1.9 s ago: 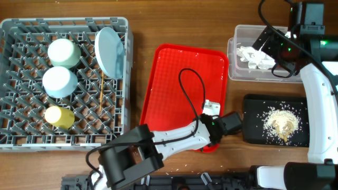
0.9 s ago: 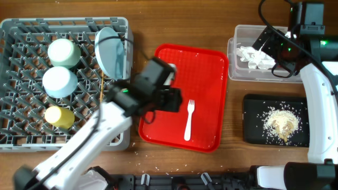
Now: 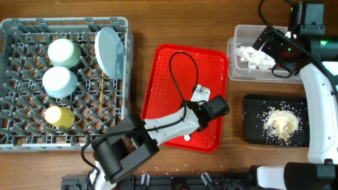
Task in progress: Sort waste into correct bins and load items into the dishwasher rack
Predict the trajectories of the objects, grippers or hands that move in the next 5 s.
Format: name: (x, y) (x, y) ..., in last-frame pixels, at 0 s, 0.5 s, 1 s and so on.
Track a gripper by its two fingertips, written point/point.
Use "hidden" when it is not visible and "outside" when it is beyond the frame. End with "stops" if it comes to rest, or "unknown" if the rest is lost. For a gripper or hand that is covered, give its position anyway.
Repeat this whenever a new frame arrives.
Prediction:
white plastic fork: (189, 120) (189, 120) hidden hidden hidden (83, 78) (98, 86) (101, 88) stops
robot's left gripper: (185, 107)/(195, 110) (189, 108)/(194, 110) (189, 109)/(193, 110) (185, 109)/(185, 109) (89, 63)/(90, 63) (87, 62)/(88, 62) (88, 70)/(103, 65) (79, 79)/(93, 71) (88, 131)/(113, 123) (98, 140)/(125, 140) (107, 110)/(133, 121)

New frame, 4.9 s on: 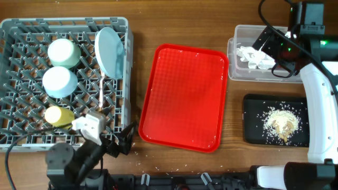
robot's left gripper: (109, 109)/(135, 120) (98, 96)/(127, 105) (90, 102)/(115, 100) stops
robot's right gripper: (260, 43)/(285, 60) (260, 43)/(285, 60) (260, 43)/(285, 60) (260, 43)/(285, 60) (260, 43)/(285, 60) (287, 50)/(316, 72) (251, 76)/(275, 87) (243, 97)/(267, 98) (234, 97)/(258, 95) (234, 99)/(263, 94) (237, 98)/(266, 94)

